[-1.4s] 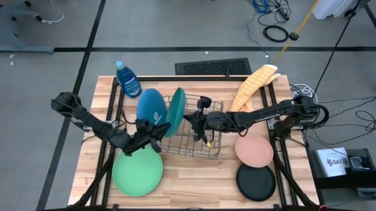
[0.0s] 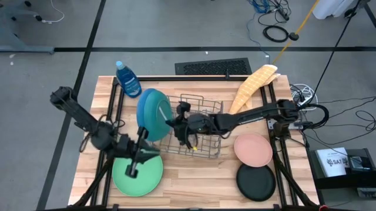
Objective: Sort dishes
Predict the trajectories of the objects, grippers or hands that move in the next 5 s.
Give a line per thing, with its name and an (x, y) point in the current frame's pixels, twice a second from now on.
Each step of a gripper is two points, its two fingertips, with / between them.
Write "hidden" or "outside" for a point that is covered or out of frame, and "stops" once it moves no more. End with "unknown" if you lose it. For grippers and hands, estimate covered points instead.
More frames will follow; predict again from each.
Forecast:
robot's left gripper: (159, 152)/(158, 155) (155, 175)/(154, 177) (152, 189)/(152, 191) (151, 190)/(151, 192) (146, 189)/(146, 191) (145, 192)/(146, 197) (146, 193)/(147, 200) (148, 192)/(149, 198) (148, 192)/(149, 194) (148, 194)/(148, 194) (149, 193)/(150, 196)
robot's right gripper: (167, 122)/(167, 121) (187, 135)/(186, 131) (192, 139)/(191, 134) (192, 140)/(191, 136) (192, 143)/(191, 139) stops

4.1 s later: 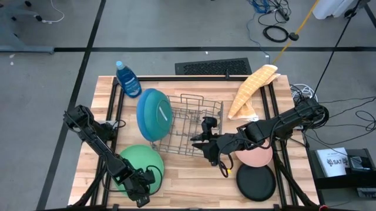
robot's left gripper: (149, 194)/(149, 194) (148, 193)/(148, 193) (149, 193)/(149, 198) (148, 190)/(149, 196) (148, 189)/(149, 195) (147, 192)/(147, 194) (146, 197)/(146, 197) (145, 199)/(145, 201) (142, 196)/(143, 202) (143, 194)/(143, 201) (144, 195)/(145, 199)

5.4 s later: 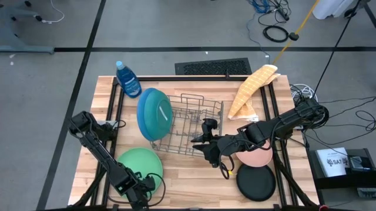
light green plate: (137, 173) (140, 175) (146, 175) (148, 174) (150, 174) (154, 173) (155, 175) (155, 179) (156, 184) (157, 187) (159, 178)
dark green plate: hidden (139, 173) (142, 173) (143, 173) stops
robot's left gripper: (145, 199)/(145, 199) (145, 201)/(145, 201) (151, 200)/(151, 200) (152, 200)/(152, 200) (155, 198)/(155, 198) (160, 199)/(160, 199) (160, 202)/(160, 206) (157, 203)/(157, 208) outside outside outside
robot's right gripper: (193, 146)/(192, 141) (193, 146)/(192, 141) (191, 161)/(188, 157) (178, 180)/(174, 176) (173, 182)/(169, 178) (171, 182)/(171, 181) (172, 186)/(172, 186) (173, 191)/(173, 190) (173, 196)/(172, 195) (169, 196)/(165, 192) (167, 185)/(166, 182)

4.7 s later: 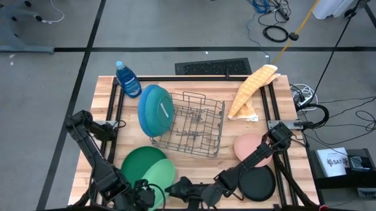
light green plate: (157, 185) (160, 173) (163, 160) (169, 144) (179, 122) (183, 107) (179, 105) stops
robot's left gripper: outside (150, 209)/(150, 209) (152, 202)/(152, 202) (165, 171)/(165, 171) (177, 140)/(177, 140) (178, 135)/(178, 135) (175, 128)/(175, 128) (174, 126)/(174, 126) stops
robot's right gripper: (167, 191)/(165, 187) (169, 182)/(168, 180) (171, 183)/(171, 181) (175, 187)/(174, 180) (188, 170)/(186, 160) (214, 145)/(215, 133) (221, 141)/(222, 129) (221, 141)/(222, 129) (219, 139)/(221, 127) (197, 122)/(200, 111) (181, 119)/(182, 110)

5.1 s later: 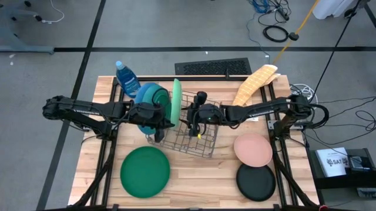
light green plate: (176, 104) (173, 106) (170, 116) (168, 118) (168, 112) (164, 110) (160, 109) stops
robot's left gripper: (174, 124)/(174, 124) (173, 124)/(174, 129) (169, 118)/(170, 123) (164, 112)/(165, 118) (163, 109)/(165, 114) (165, 107)/(167, 113) (165, 106)/(168, 111) (150, 138)/(150, 143) (151, 182)/(151, 187) (152, 194)/(153, 199) (152, 193)/(152, 195)
robot's right gripper: (180, 120)/(181, 110) (176, 119)/(178, 110) (174, 120)/(175, 110) (173, 117)/(175, 108) (174, 108)/(177, 99) (176, 104)/(180, 96) (176, 109)/(179, 101) (178, 124)/(179, 113) (190, 120)/(191, 108) (193, 119)/(194, 108) (193, 122)/(194, 110)

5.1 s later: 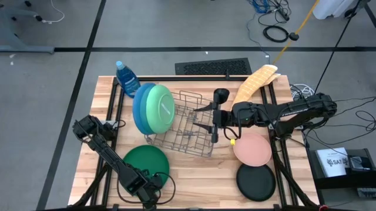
teal plate: (154, 109) (154, 109) (154, 109) (154, 109) (154, 108) (153, 108) (152, 107) (148, 106) (143, 106) stops
light green plate: (160, 109) (160, 109) (160, 109) (160, 109) (160, 109) (160, 108) (159, 107) (154, 106) (149, 106) stops
dark green plate: (145, 171) (156, 181) (172, 139) (186, 114) (187, 109) (184, 108) (181, 107) (177, 106) (174, 105) (171, 103) (170, 103)
wire dish rack: (183, 122) (183, 122) (183, 122) (183, 122) (183, 121) (182, 121) (181, 119) (177, 118) (173, 117) stops
blue plate: (147, 108) (147, 108) (147, 108) (147, 108) (147, 107) (147, 106) (146, 105) (141, 105) (136, 104) stops
robot's left gripper: (152, 193)/(152, 194) (154, 203)/(154, 203) (164, 176)/(164, 176) (188, 136)/(188, 136) (182, 123)/(182, 123) (181, 120)/(181, 120) (181, 119)/(181, 119) (179, 117)/(180, 119) (174, 113)/(174, 117) (173, 112)/(173, 116) (170, 113)/(170, 116)
robot's right gripper: (193, 123)/(194, 111) (194, 130)/(194, 118) (198, 130)/(199, 118) (204, 131)/(205, 119) (206, 135)/(207, 123) (196, 138)/(196, 127) (184, 118)/(186, 109) (181, 116)/(183, 106) (179, 110)/(182, 101) (177, 107)/(179, 98) (179, 100)/(182, 91)

